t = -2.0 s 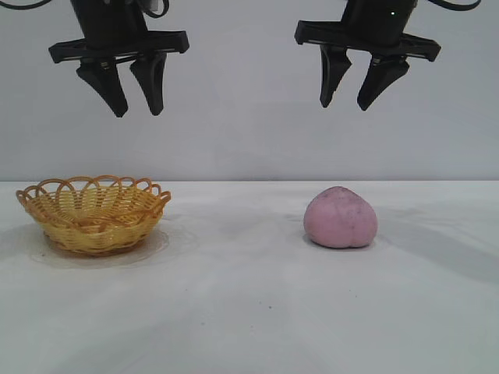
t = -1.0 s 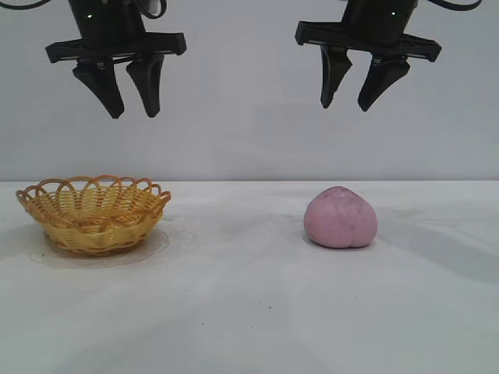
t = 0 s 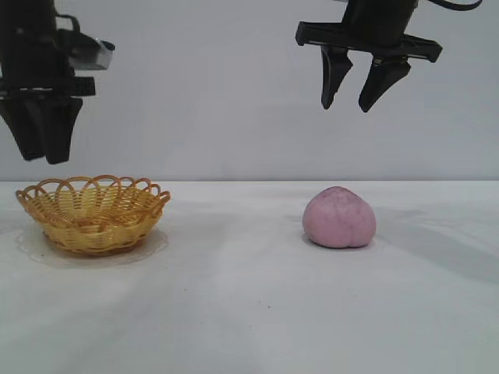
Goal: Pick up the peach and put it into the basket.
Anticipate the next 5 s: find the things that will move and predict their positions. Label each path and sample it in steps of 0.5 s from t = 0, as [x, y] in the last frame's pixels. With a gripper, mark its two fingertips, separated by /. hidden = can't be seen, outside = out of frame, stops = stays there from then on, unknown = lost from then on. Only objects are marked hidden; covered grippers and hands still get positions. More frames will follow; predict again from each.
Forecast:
yellow wicker basket: [94, 215] [117, 198] [163, 166] [187, 178] [207, 196] [210, 208] [212, 231] stops
left gripper: [31, 159]/[56, 163] [62, 185]/[80, 178] [90, 173]/[101, 157] [103, 203]/[111, 178] [122, 219]/[132, 196] [122, 227]/[137, 203] [110, 244]/[141, 218] [80, 246]/[120, 216] [38, 199]/[76, 174] outside outside

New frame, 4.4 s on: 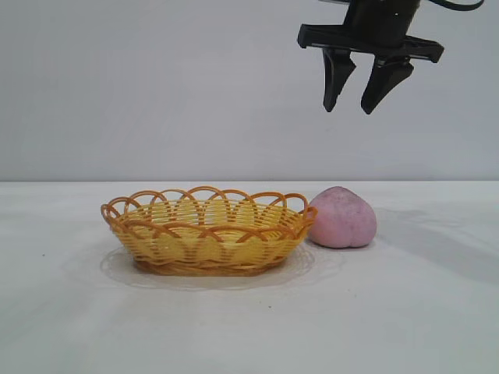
pink peach: [340, 219] [340, 219] [340, 219] [340, 219] [340, 220] [340, 221] [321, 218] [270, 218] [219, 217] [214, 218] [215, 219]
right gripper: [328, 111]/[367, 114] [329, 112]/[367, 114] [329, 113]/[367, 115] [330, 128]/[368, 131] [333, 162]/[367, 167] [336, 195]/[367, 202] [323, 199]/[339, 199] [267, 201]/[285, 199] [212, 204]/[231, 199] [191, 192]/[232, 198] outside

